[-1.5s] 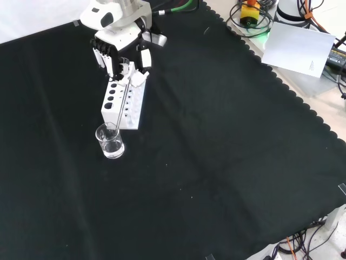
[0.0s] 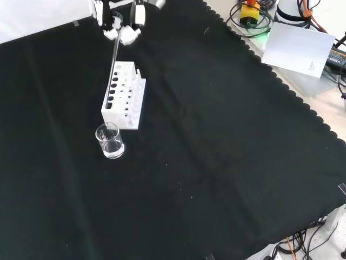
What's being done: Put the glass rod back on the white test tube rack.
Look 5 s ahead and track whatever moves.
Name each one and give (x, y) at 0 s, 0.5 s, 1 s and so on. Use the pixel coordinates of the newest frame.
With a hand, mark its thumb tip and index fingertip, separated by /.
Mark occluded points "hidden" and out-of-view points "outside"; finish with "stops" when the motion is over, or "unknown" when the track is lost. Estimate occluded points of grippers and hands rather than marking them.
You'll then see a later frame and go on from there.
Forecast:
glass rod: (112, 71) (114, 54) (115, 38) (119, 26) (126, 23) (133, 28) (134, 34) (135, 35) (135, 37) (133, 38) (131, 40)
five-fingered robot hand: (124, 41)/(113, 37) (125, 25)/(114, 23) (126, 10)/(116, 9) (129, 1)/(119, 0) (137, 0)/(127, 0) (144, 2)/(134, 1) (146, 9)/(135, 4) (146, 10)/(135, 4) (145, 11)/(135, 7) (143, 13)/(133, 8) (140, 15)/(130, 10)

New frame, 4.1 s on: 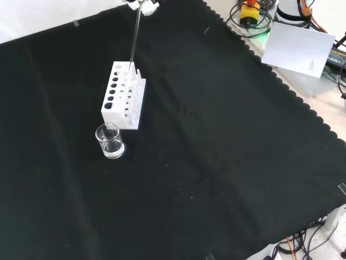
glass rod: (135, 37) (133, 39) (130, 41) (130, 46) (130, 52) (129, 57) (128, 60) stops
five-fingered robot hand: (145, 12)/(135, 7) (142, 13)/(132, 9) (140, 15)/(129, 10) (139, 21)/(129, 17) (138, 27)/(128, 24) (134, 33)/(125, 30) (132, 36)/(123, 34) (132, 37)/(122, 35) (132, 37)/(120, 36) (132, 35)/(116, 37) (132, 32)/(113, 35)

